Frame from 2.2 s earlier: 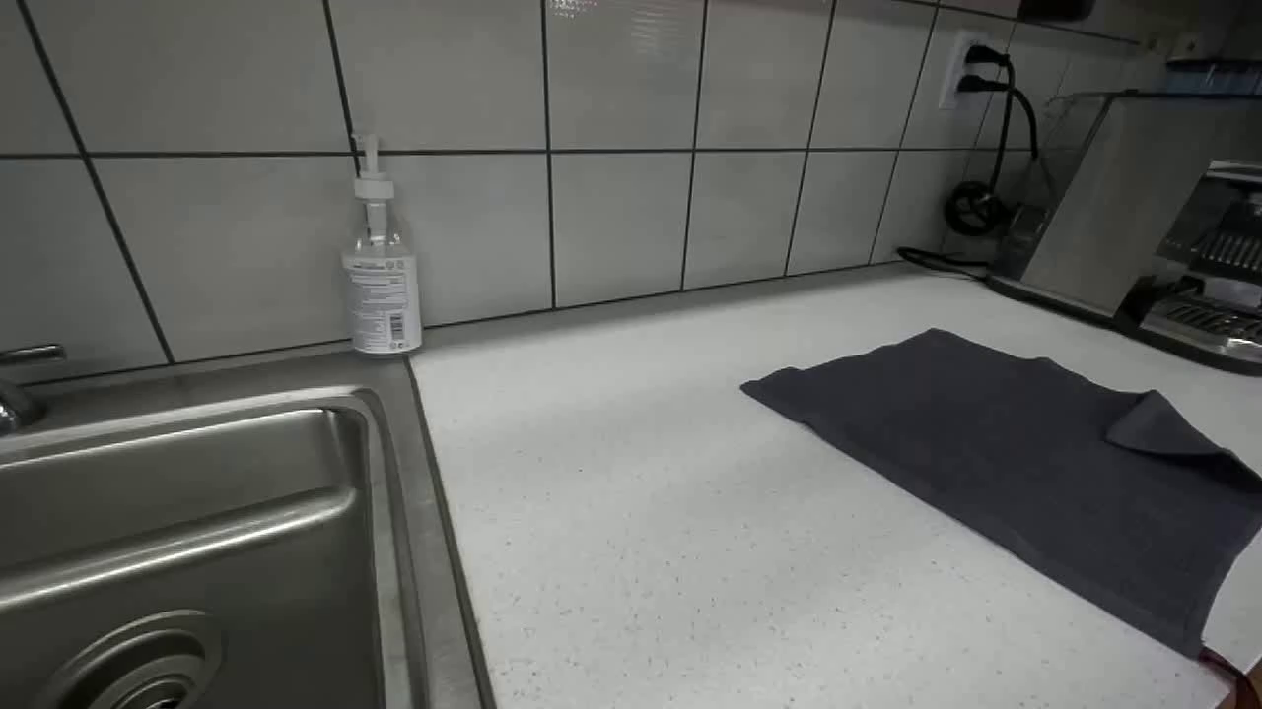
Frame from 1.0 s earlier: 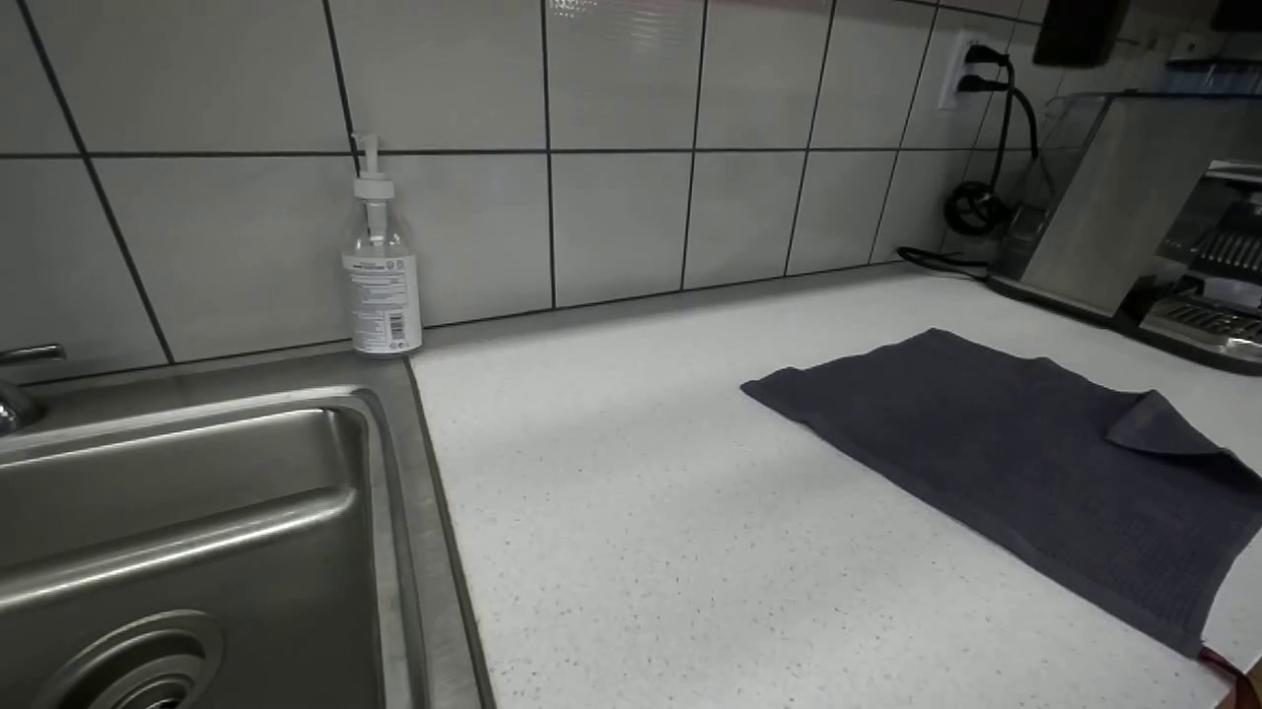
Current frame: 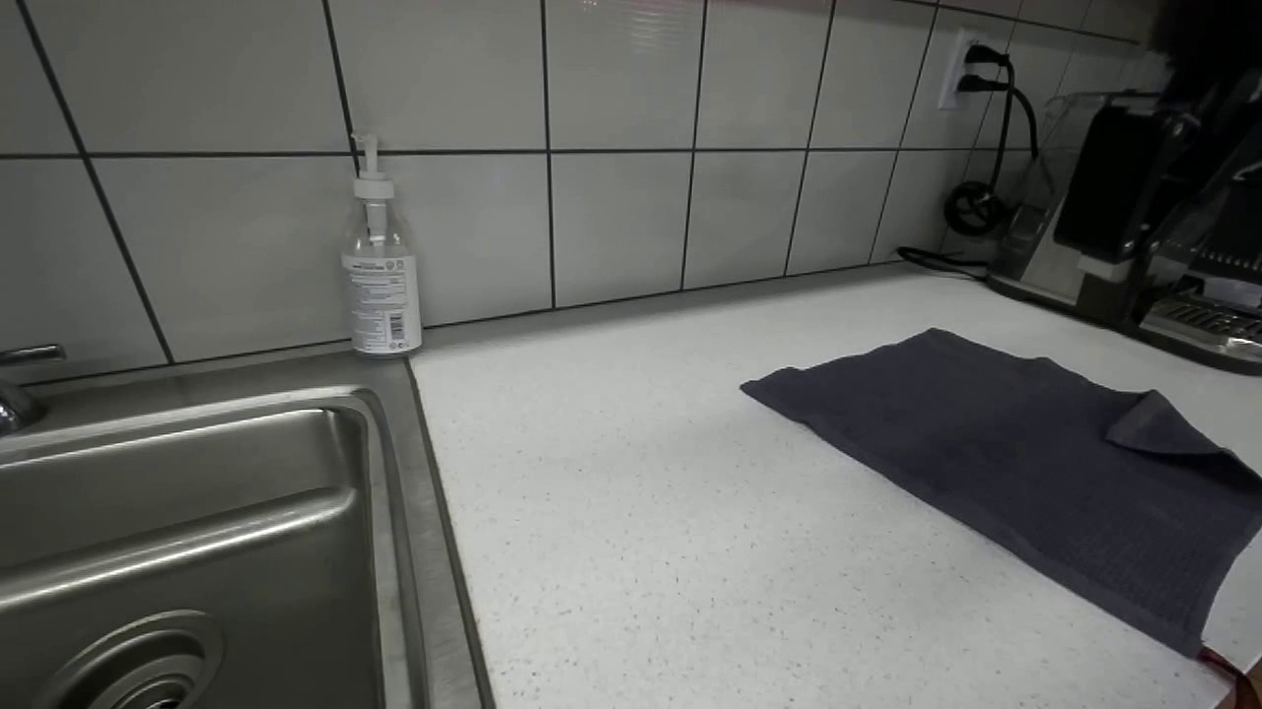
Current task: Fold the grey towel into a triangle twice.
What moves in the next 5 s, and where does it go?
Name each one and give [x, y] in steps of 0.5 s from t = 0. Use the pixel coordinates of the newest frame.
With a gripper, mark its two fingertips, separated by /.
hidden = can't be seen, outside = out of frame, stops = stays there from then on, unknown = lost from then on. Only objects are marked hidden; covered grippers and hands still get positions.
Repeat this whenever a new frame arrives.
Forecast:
gripper: [1218, 251]/[1106, 310] [1232, 301]/[1131, 361] [1253, 337]/[1160, 398] [1252, 369]/[1164, 430] [1250, 368]/[1161, 429] [1230, 392]/[1143, 451] [1225, 413]/[1138, 468] [1243, 419]/[1152, 468] outside/[1172, 474] [1260, 422]/[1167, 469] [1247, 415]/[1155, 461]

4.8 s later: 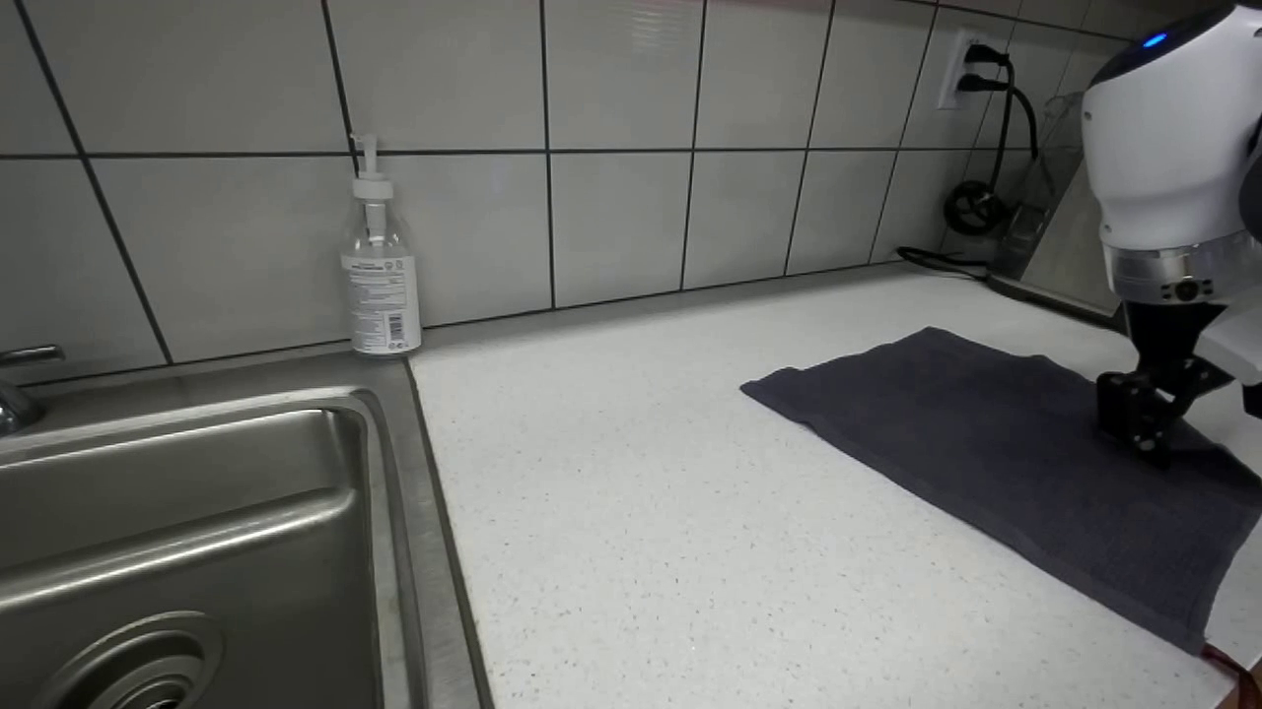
dark grey towel: [1043, 453] [1041, 451] [1041, 451] [1041, 451] [1041, 451] [1041, 451] [1043, 448] [1044, 445] [1043, 442] [1032, 438] [1013, 443]
gripper: [1252, 418]/[1159, 464] [1243, 410]/[1155, 459] [1241, 404]/[1158, 456] [1228, 415]/[1172, 453] [1207, 439]/[1199, 444] [1202, 436]/[1200, 437] [1190, 400]/[1188, 401] [1157, 367]/[1155, 368] [1111, 355]/[1109, 356] [1059, 352]/[1057, 352] [994, 319]/[993, 320]

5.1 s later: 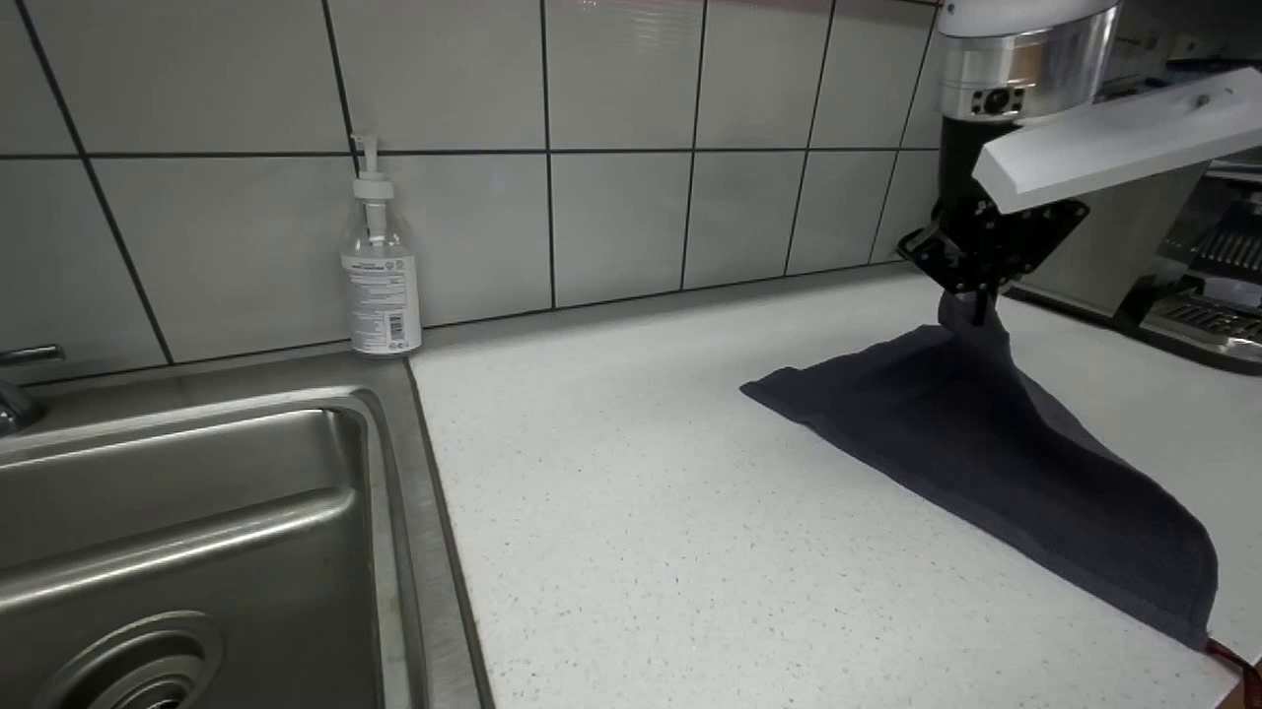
dark grey towel: [1008, 445] [984, 451] [970, 451] [960, 448] [952, 446] stops
gripper: [976, 318]/[974, 318] [915, 323]/[913, 323] [875, 327]/[874, 328] [850, 342]/[849, 342] [829, 356]/[827, 357] [815, 364]/[813, 364] [816, 365]/[795, 372] [841, 348]/[770, 369] [854, 321]/[766, 343] [872, 324]/[781, 343] [876, 326]/[785, 346]

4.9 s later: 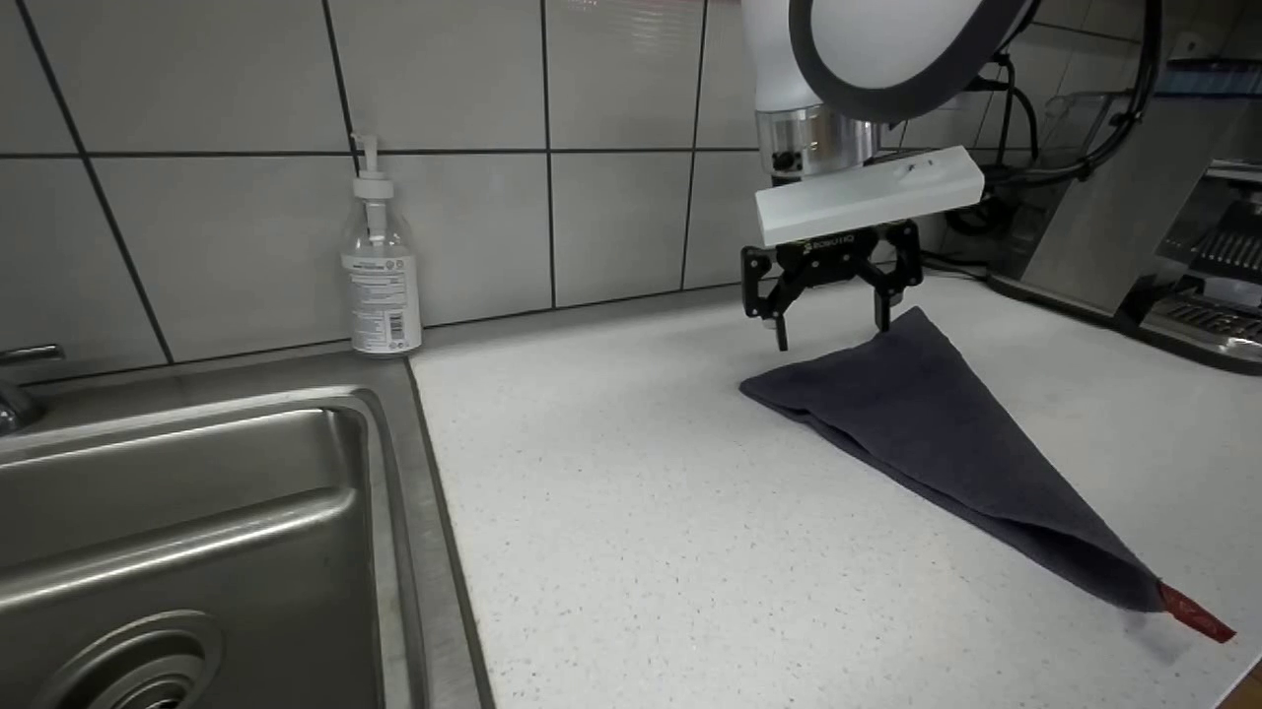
gripper: [876, 327]/[785, 346] [888, 330]/[796, 344] [916, 336]/[827, 339] [926, 328]/[841, 327] [938, 320]/[856, 317] [944, 318]/[866, 314] [960, 323]/[886, 315] [961, 323]/[890, 314] [949, 321]/[879, 312] [938, 325]/[887, 318] [911, 323]/[901, 321]

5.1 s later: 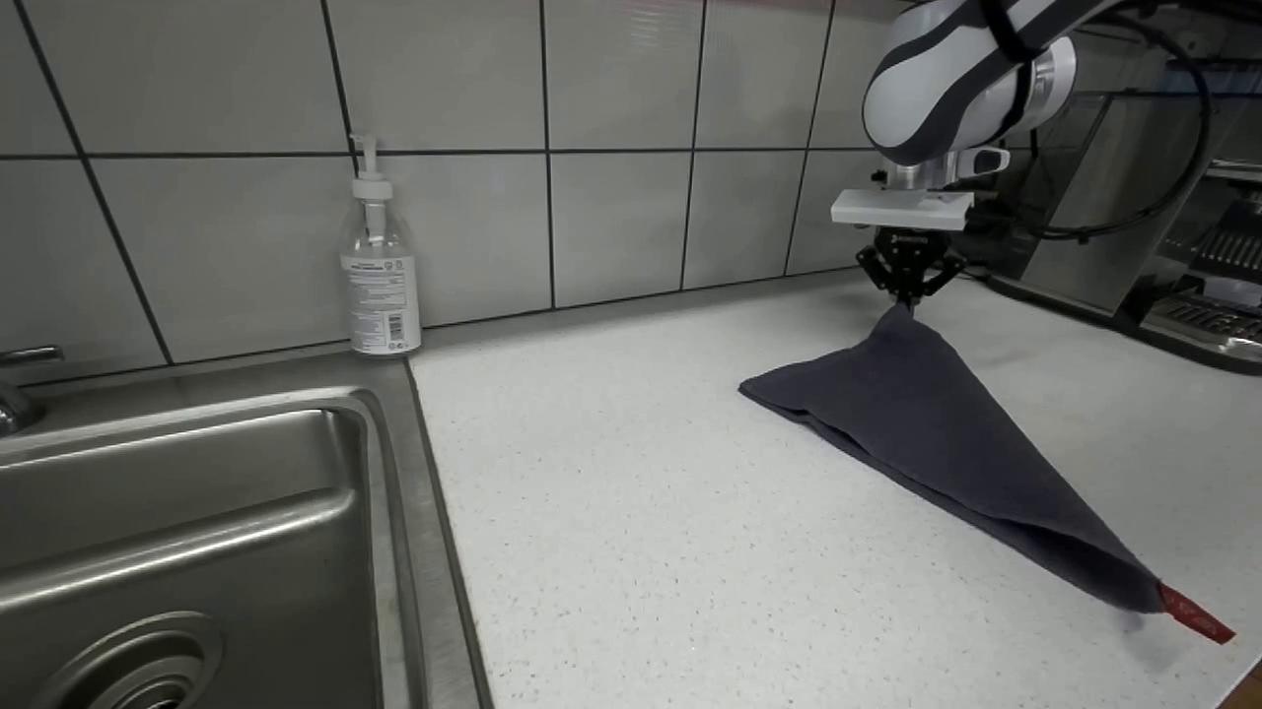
gripper: [907, 321]/[903, 320] [906, 296]/[904, 295] [904, 293]/[902, 292] [907, 279]/[905, 278] [932, 282]/[929, 281] [942, 281]/[940, 281] [968, 282]/[965, 281] [1001, 279]/[997, 279] [1013, 293]/[1010, 292] [1006, 298]/[1003, 298] [1010, 302]/[1007, 302]

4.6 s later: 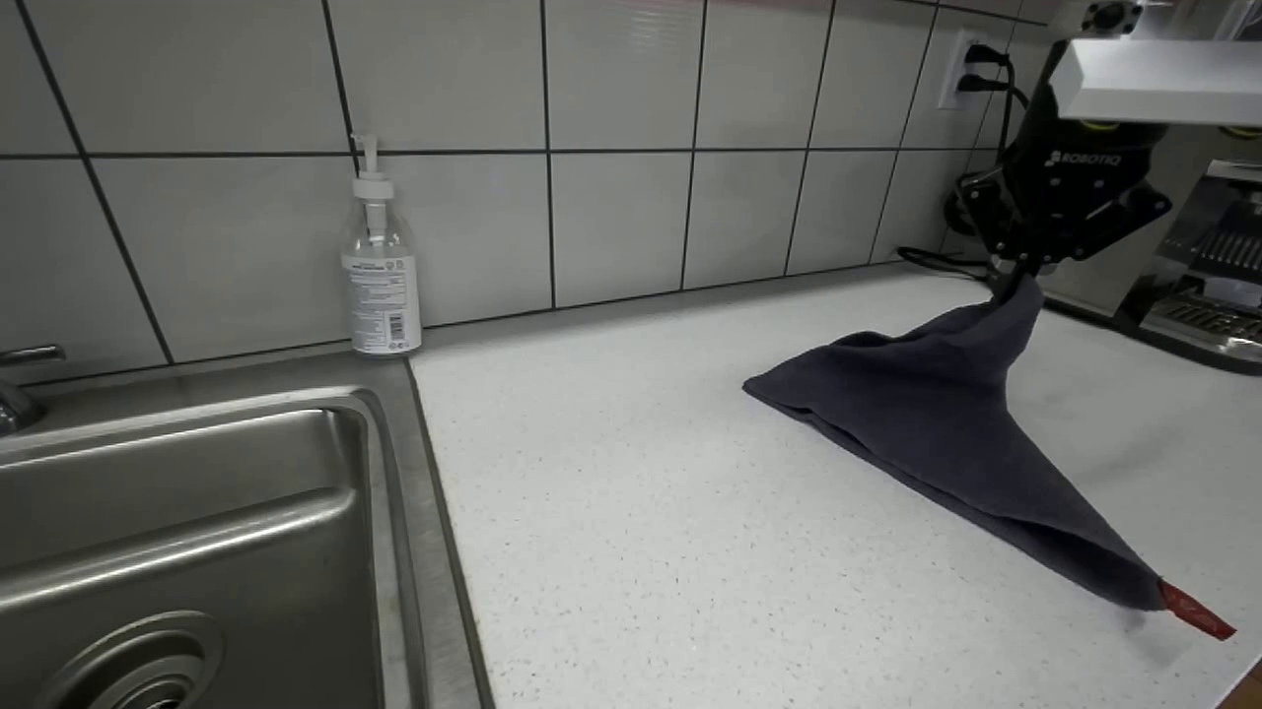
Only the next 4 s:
dark grey towel: [958, 433] [963, 438] [968, 448] [973, 455] [974, 460] stops
gripper: [1006, 298]/[1002, 298] [1013, 305]/[1010, 305] [1032, 335]/[1029, 335] [1053, 372]/[1050, 373] [1092, 388]/[1073, 389] [1141, 374]/[1052, 383] [1169, 365]/[1047, 377] [1170, 374]/[1071, 400] [1184, 386]/[1104, 424]

